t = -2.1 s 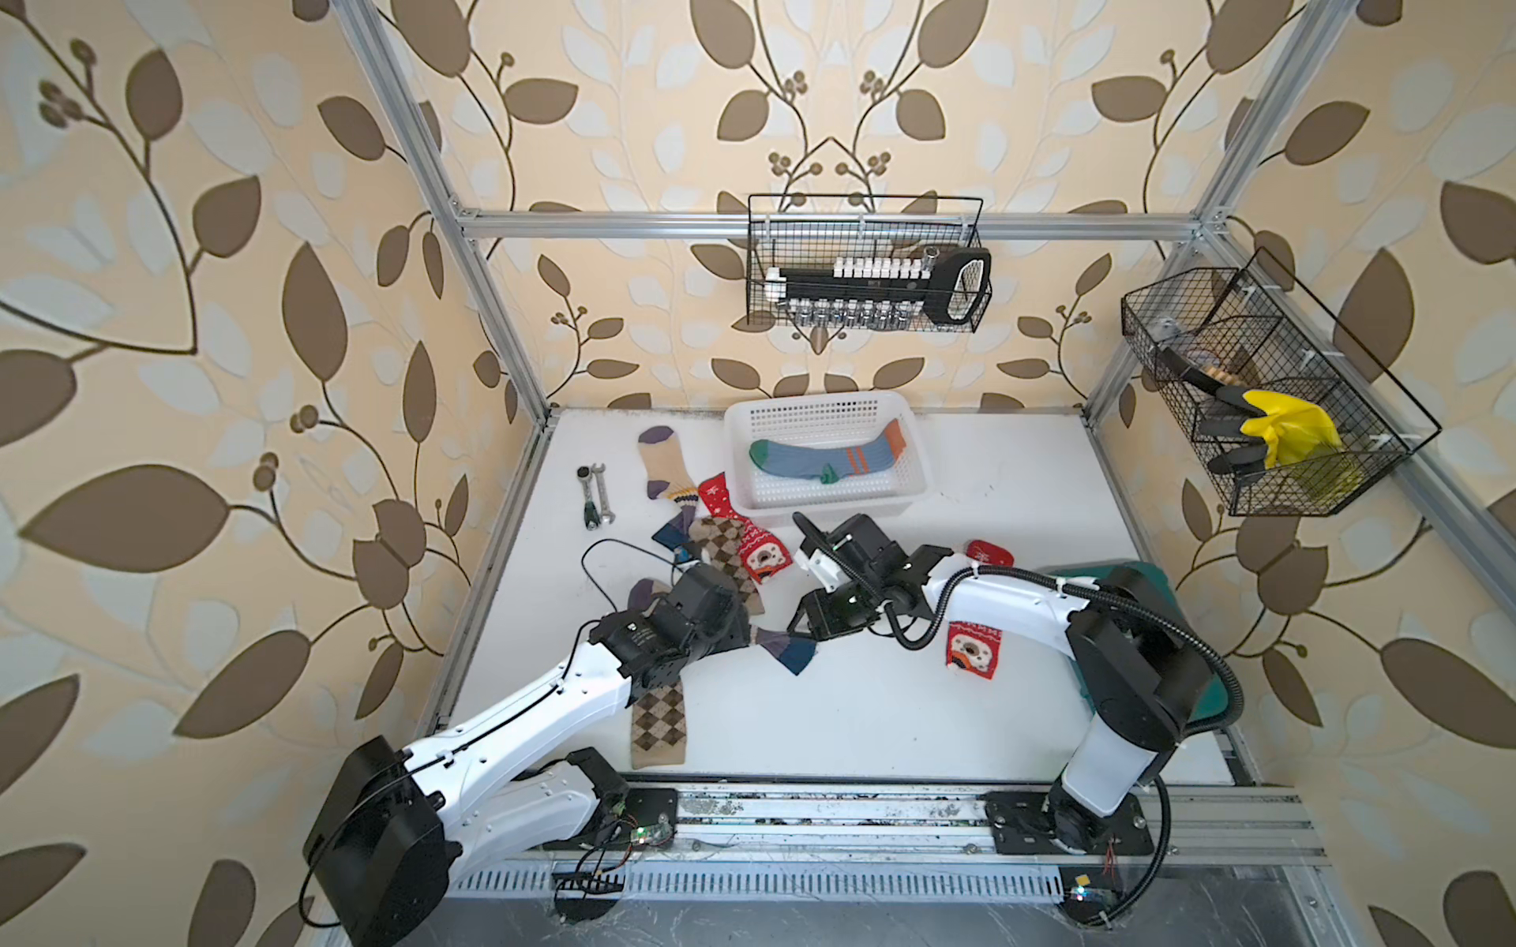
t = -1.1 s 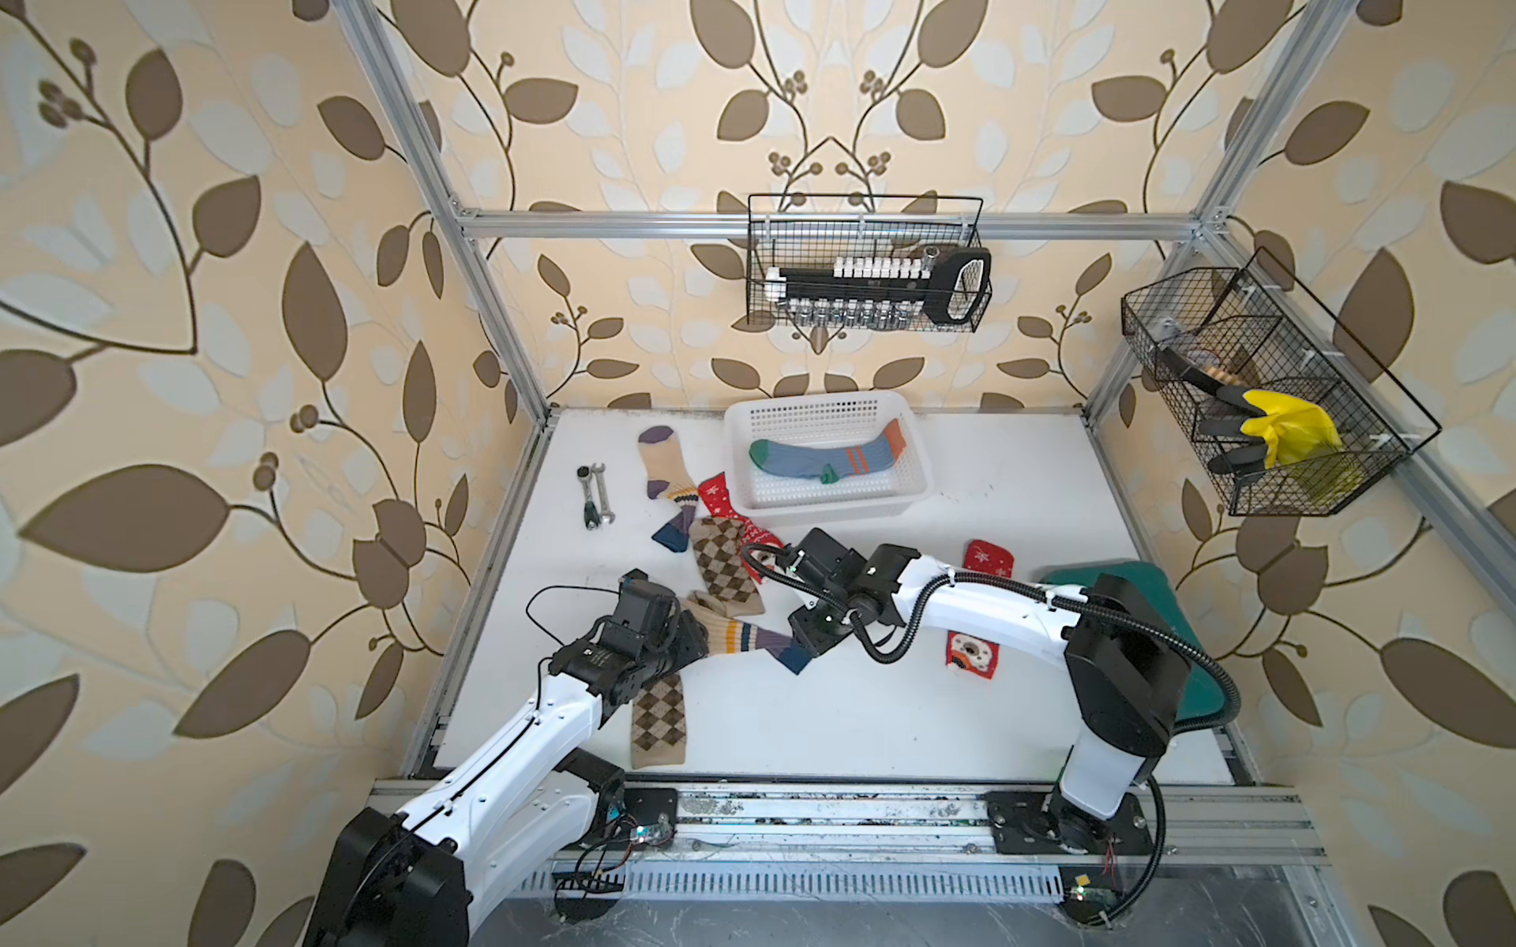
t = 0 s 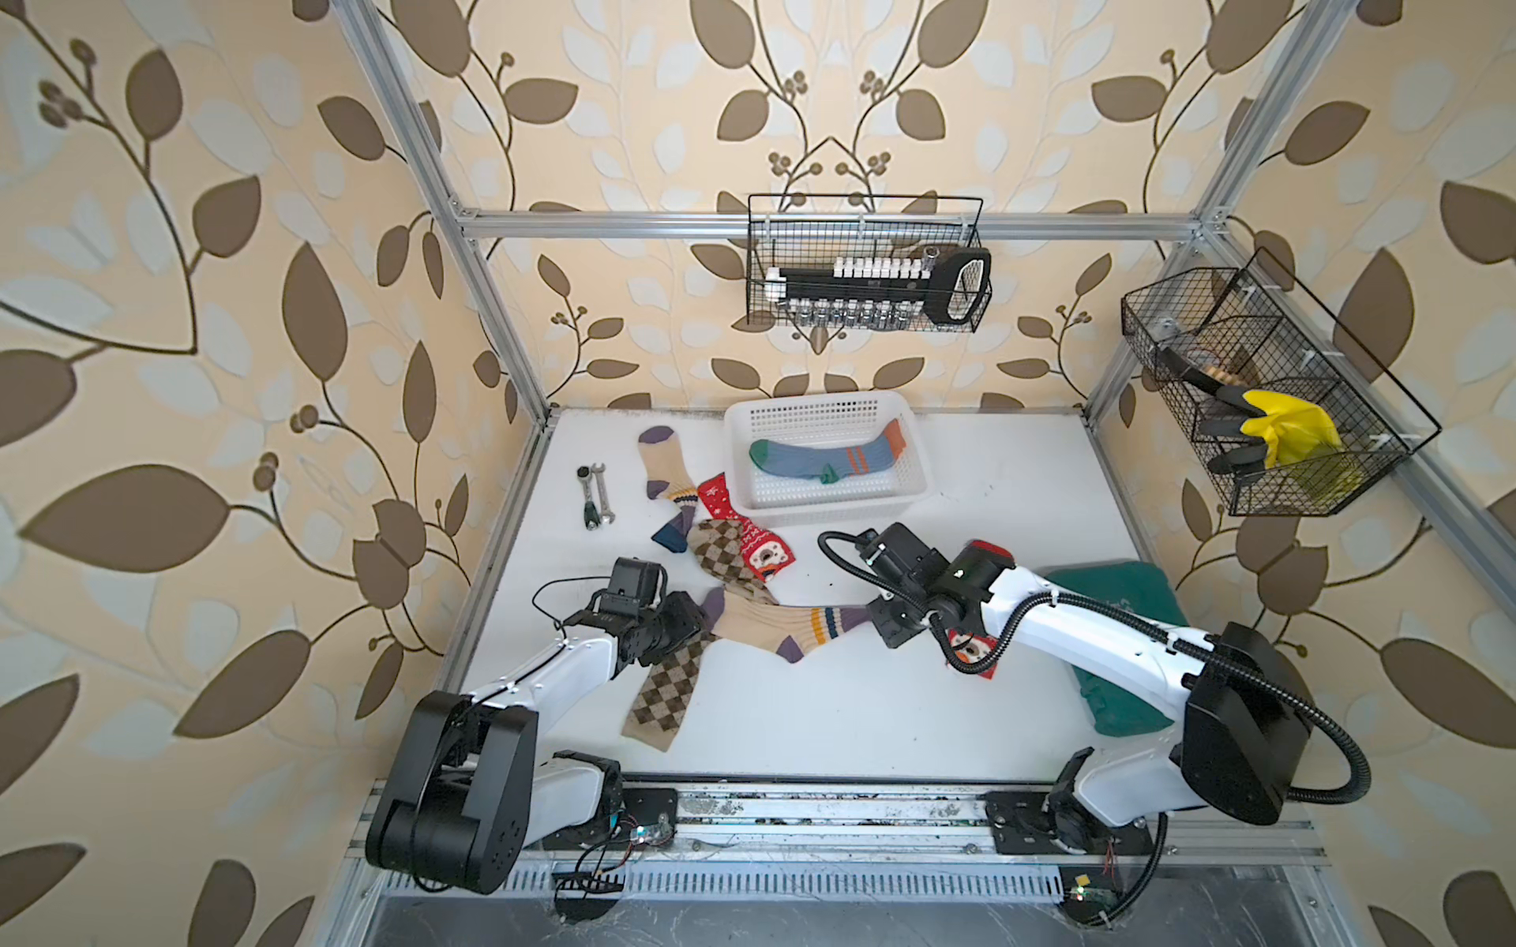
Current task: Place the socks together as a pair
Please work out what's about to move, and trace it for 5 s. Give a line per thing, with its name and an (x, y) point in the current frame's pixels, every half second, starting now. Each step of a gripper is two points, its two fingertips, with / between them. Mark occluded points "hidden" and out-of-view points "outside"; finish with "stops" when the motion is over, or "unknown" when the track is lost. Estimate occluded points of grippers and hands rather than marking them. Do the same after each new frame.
beige sock with purple toe and stripes: (789, 627) (815, 631) (836, 634) (838, 635) (835, 639) (831, 648) (837, 643) (846, 634) stops
brown argyle sock: (675, 663) (672, 651) (670, 642) (670, 642) (669, 640) (660, 633) stops
robot's left gripper: (680, 636)/(705, 618) (653, 617)/(676, 596) (666, 598)/(693, 581) (710, 637)/(737, 622) (709, 623)/(734, 609) (694, 615)/(720, 599) (699, 618)/(725, 604) (697, 581)/(723, 567) (678, 554)/(702, 542) (693, 552)/(694, 552) (637, 539)/(648, 531)
robot's right gripper: (889, 614)/(889, 614) (922, 607)/(922, 607) (928, 620)/(940, 618) (924, 587)/(941, 588) (901, 636)/(913, 635) (916, 637)/(933, 639) (916, 624)/(916, 624) (931, 591)/(939, 593) (926, 582)/(935, 584) stops

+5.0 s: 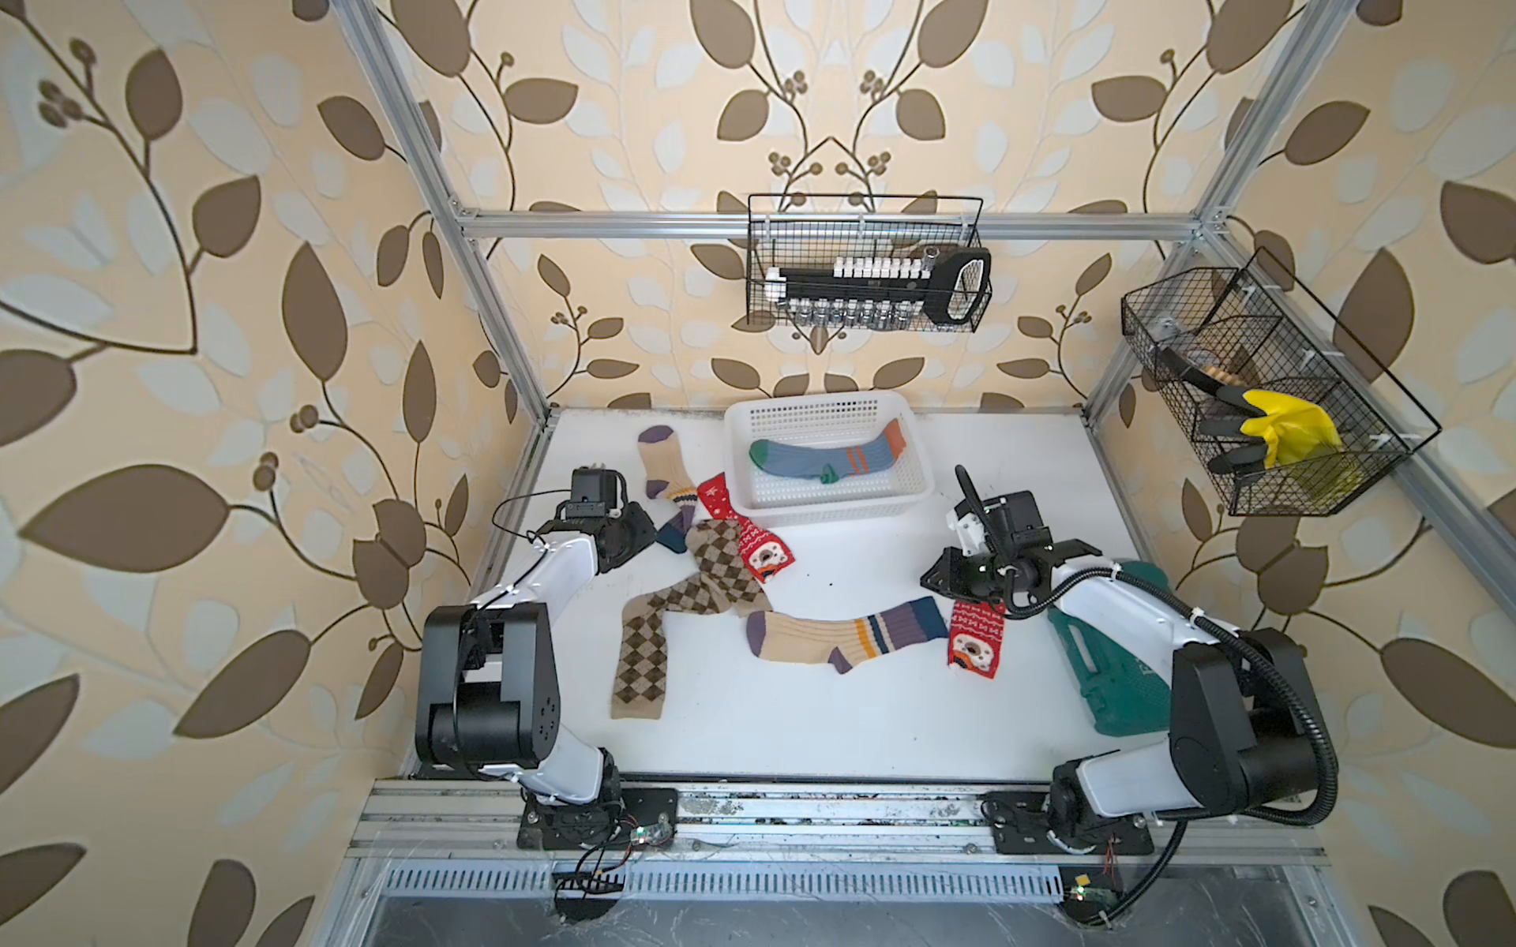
beige sock with purple toe and stripes: (673, 485) (673, 485) (673, 485) (675, 487) (715, 536) (778, 616) (827, 631) (851, 637) stops
robot's left gripper: (637, 539)/(648, 531) (651, 495)/(674, 476) (669, 496)/(685, 483) (684, 485)/(685, 484) (711, 489)/(712, 489) (784, 608)/(785, 608) (829, 599)/(840, 596) (851, 606)/(906, 606) (793, 666)/(851, 678) (748, 635)/(797, 625) (762, 653)/(803, 642)
robot's right gripper: (922, 581)/(929, 584) (913, 579)/(931, 584) (911, 579)/(929, 584) (915, 575)/(929, 579) (918, 576)/(931, 580) (913, 588)/(927, 590) (905, 603)/(921, 604) (909, 606)/(926, 607) (905, 616)/(923, 617) (876, 650)/(908, 641) (847, 602)/(886, 588)

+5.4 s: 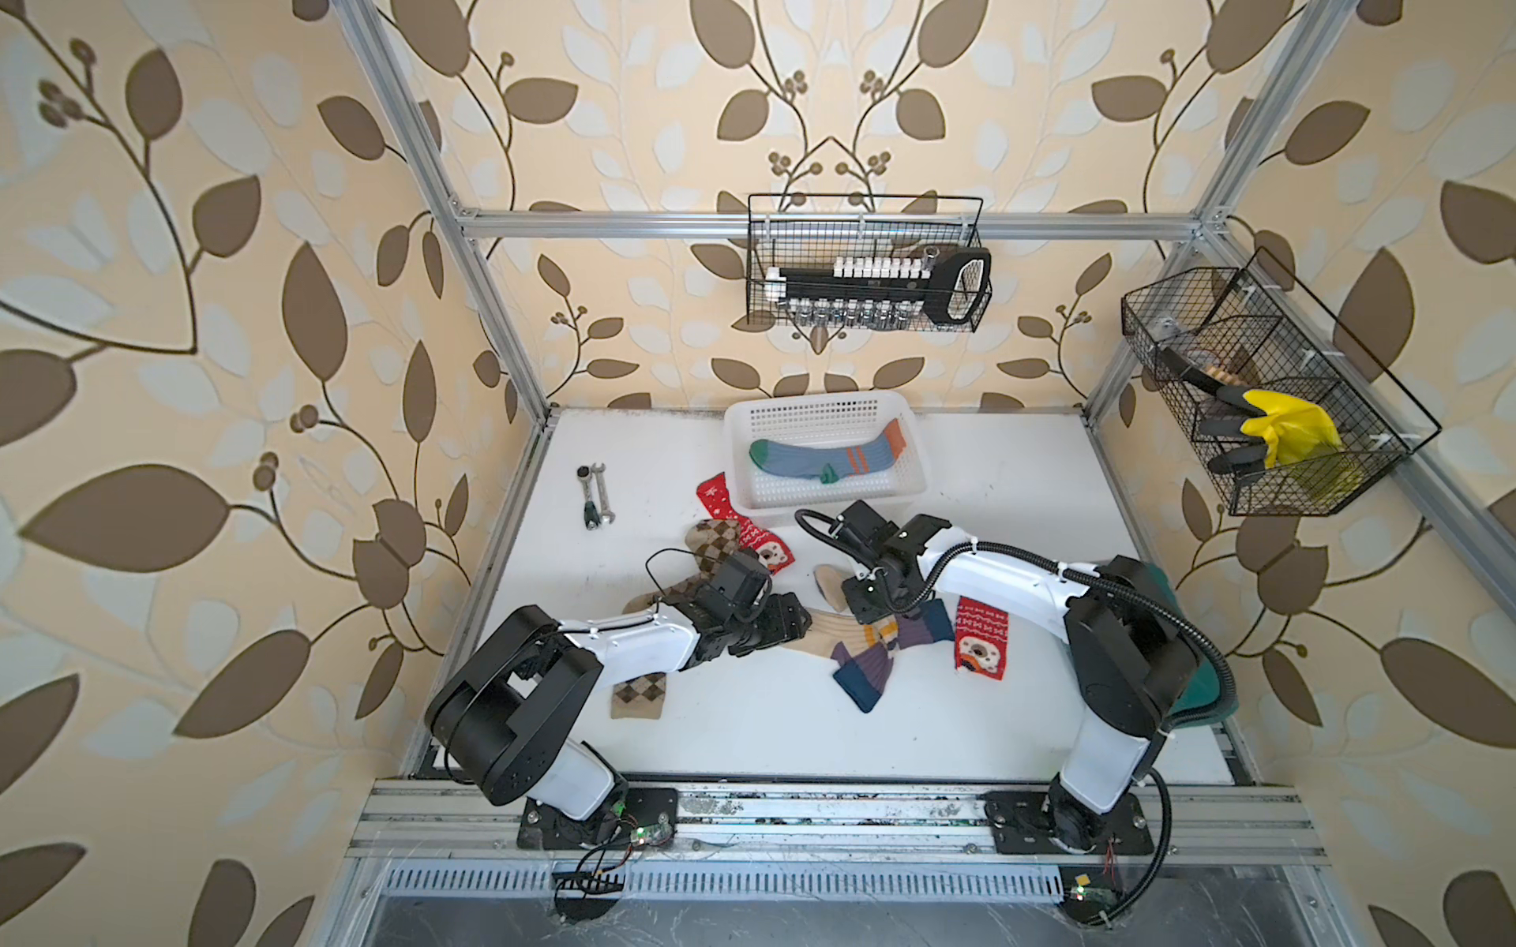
beige sock with purple toe and stripes: (860, 642) (831, 677) (810, 703) (810, 703) (810, 703) (824, 675) (838, 694) (838, 694) (846, 687) (857, 687) (846, 694)
robot's left gripper: (771, 632)/(808, 620) (709, 637)/(749, 619) (693, 651)/(733, 629) (714, 671)/(747, 658) (747, 673)/(755, 671) (756, 667)/(756, 667) (741, 671)/(742, 671) (724, 668)/(756, 661) (740, 624)/(772, 618) (750, 617)/(751, 616) (731, 620)/(758, 612)
robot's right gripper: (863, 610)/(874, 605) (815, 625)/(820, 621) (823, 734)/(843, 705) (871, 685)/(897, 679) (873, 701)/(880, 700) (882, 654)/(884, 653) (884, 670)/(913, 658) (910, 678)/(939, 677) (929, 654)/(929, 654) (940, 646)/(940, 647) (927, 668)/(931, 670)

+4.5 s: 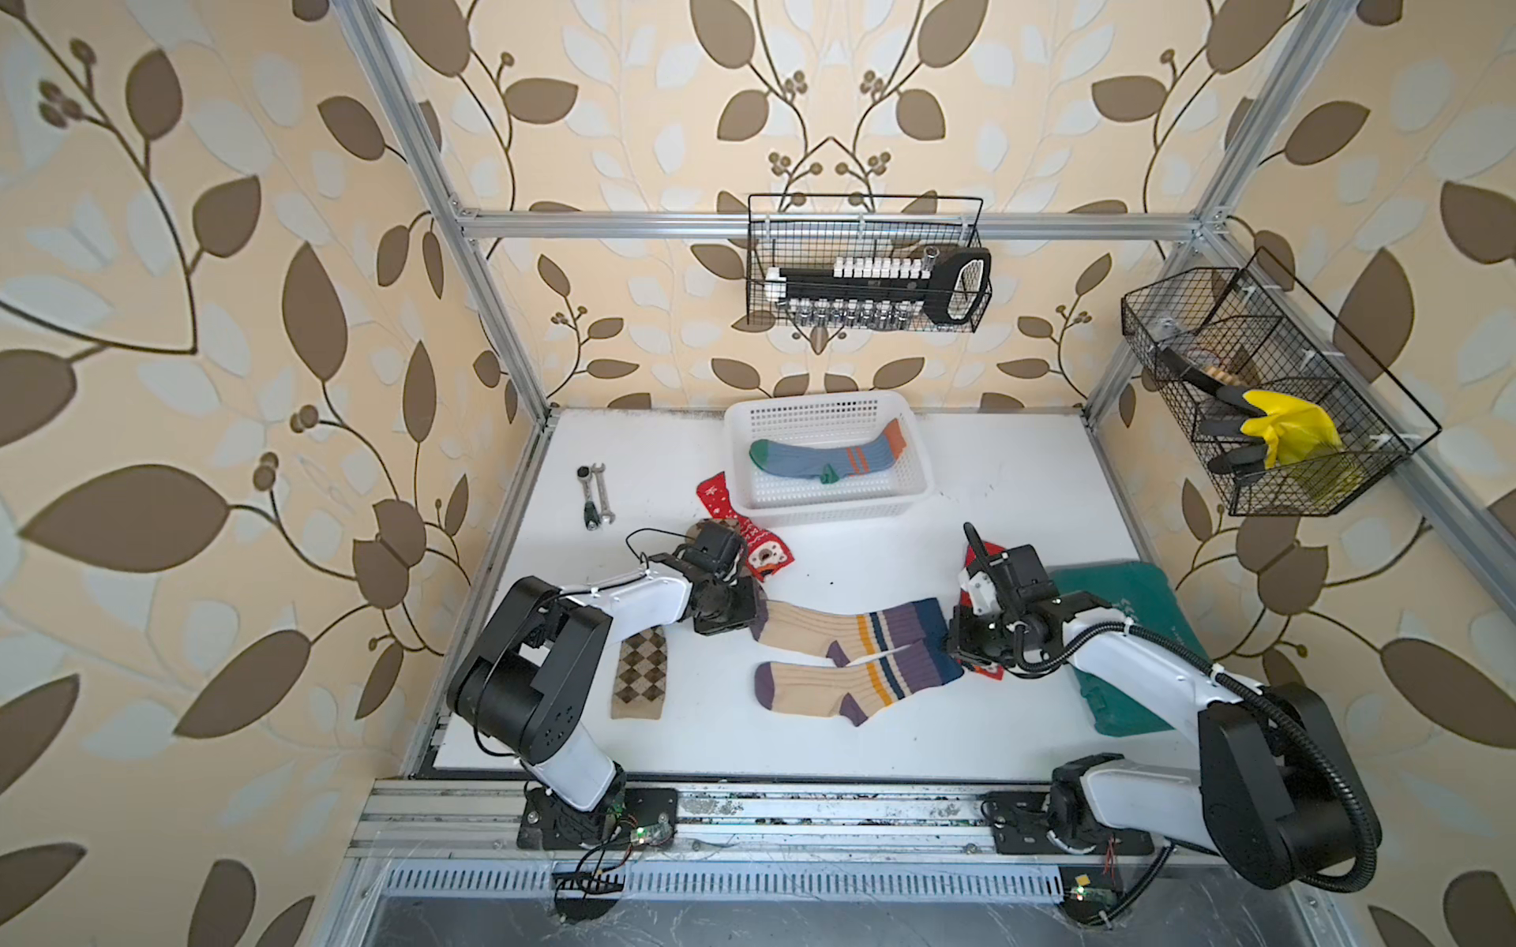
beige sock with purple toe and stripes: (843, 630) (843, 630) (843, 630) (843, 630) (844, 629) (846, 627) (847, 643) (845, 675) (843, 691) stops
brown argyle sock: (725, 563) (725, 563) (725, 563) (725, 563) (725, 564) (723, 565) (719, 580) (713, 605) stops
robot's left gripper: (750, 617)/(751, 616) (731, 620)/(758, 612) (718, 622)/(746, 615) (728, 626)/(755, 619) (746, 619)/(757, 615) (754, 614)/(755, 614) (768, 616)/(769, 616) (766, 656)/(766, 655) (751, 675)/(752, 675) (701, 669)/(745, 662) (691, 632)/(710, 625)
robot's right gripper: (940, 646)/(940, 647) (927, 668)/(931, 670) (933, 644)/(947, 649) (934, 608)/(953, 615) (918, 621)/(937, 627) (926, 625)/(927, 625) (928, 622)/(928, 622) (930, 653)/(930, 653) (929, 669)/(929, 669) (919, 663)/(931, 665) (917, 660)/(932, 662)

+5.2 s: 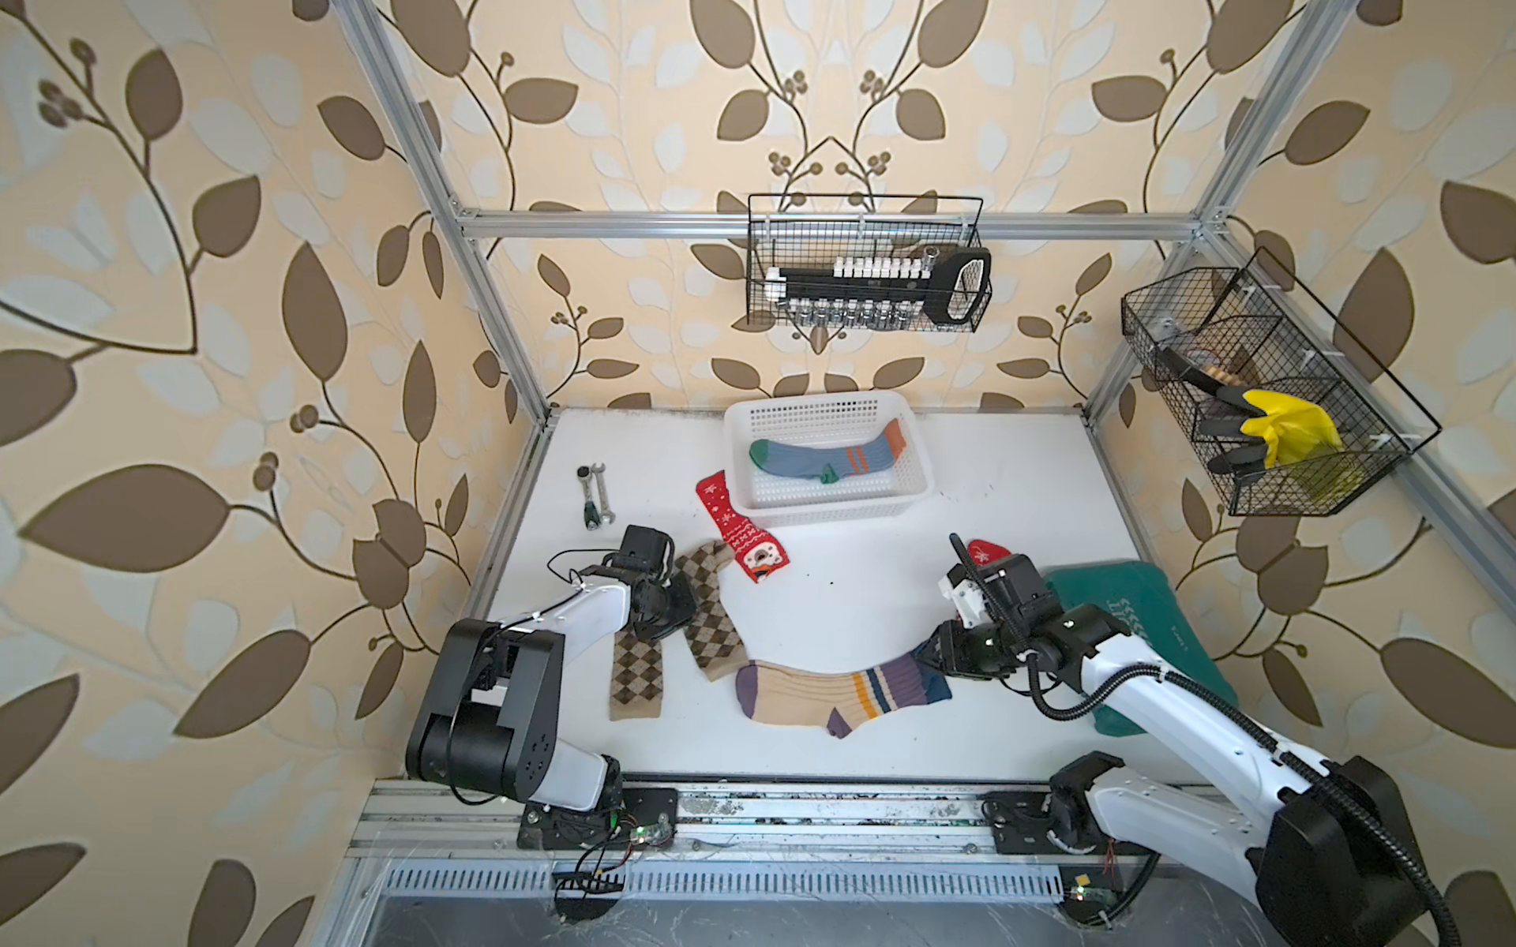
beige sock with purple toe and stripes: (843, 694) (843, 694) (844, 694) (846, 696) (846, 696) (848, 685) (853, 606) (840, 496) (830, 476) stops
beige sock with purple toe and stripes: (846, 694) (846, 694) (846, 694) (846, 696) (846, 696) (848, 685) (853, 609) (840, 499) (830, 479) stops
robot's left gripper: (684, 619)/(696, 613) (669, 609)/(709, 590) (715, 673)/(740, 667) (723, 684)/(758, 679) (738, 688)/(764, 683) (753, 693)/(755, 692) (778, 597)/(780, 597) (753, 450)/(754, 450) (755, 459)/(756, 459) (758, 473)/(777, 468) (764, 470)/(797, 458)
robot's right gripper: (917, 659)/(932, 661) (921, 660)/(938, 664) (931, 673)/(933, 673) (932, 679)/(952, 685) (932, 695)/(955, 701) (931, 691)/(932, 691) (925, 590)/(926, 590) (903, 478)/(904, 478) (888, 465)/(890, 465) (891, 463)/(893, 463) (898, 465)/(920, 467)

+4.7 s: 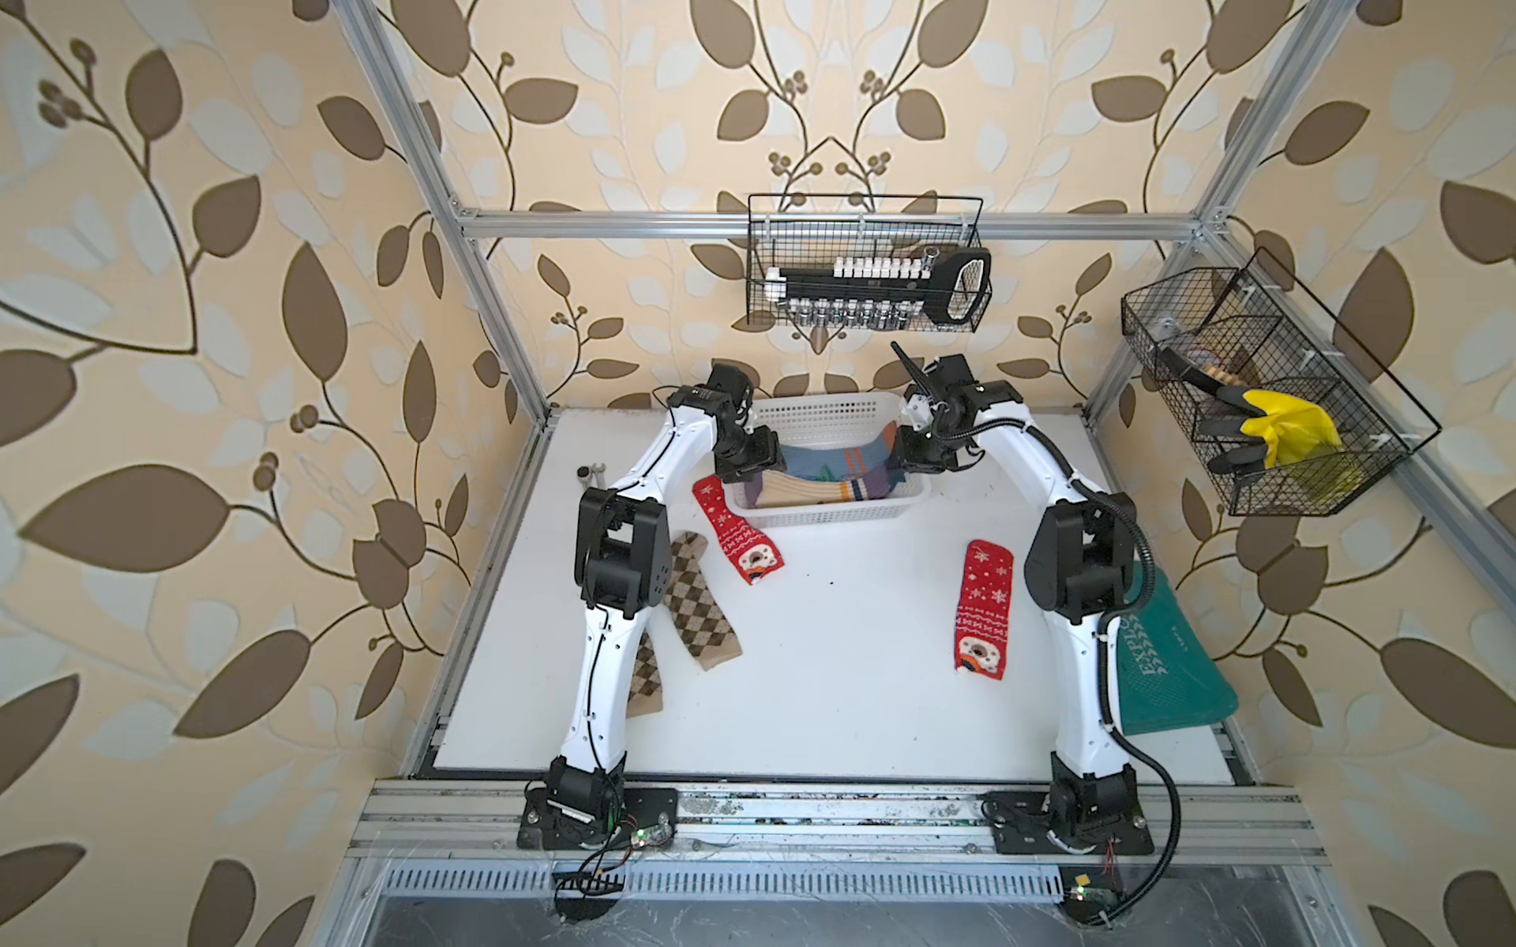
brown argyle sock: (687, 597) (687, 597) (687, 597) (687, 597) (685, 599) (727, 602) (779, 607) (831, 611) (831, 611) (825, 619) (826, 642)
robot's left gripper: (755, 476)/(785, 466) (762, 460)/(797, 450) (692, 581)/(731, 570) (678, 638)/(711, 624) (680, 640)/(713, 625) (675, 632)/(710, 618) (672, 636)/(706, 621) (678, 632)/(713, 617) (715, 606)/(749, 594) (701, 598)/(736, 584) (680, 615)/(716, 599)
robot's right gripper: (889, 466)/(903, 468) (917, 464)/(942, 465) (845, 590)/(866, 585) (737, 640)/(758, 632) (719, 660)/(737, 653) (755, 640)/(755, 640) (860, 631)/(860, 631) (924, 611)/(938, 610) (848, 607)/(868, 600) (798, 621)/(817, 615) (807, 664)/(824, 656)

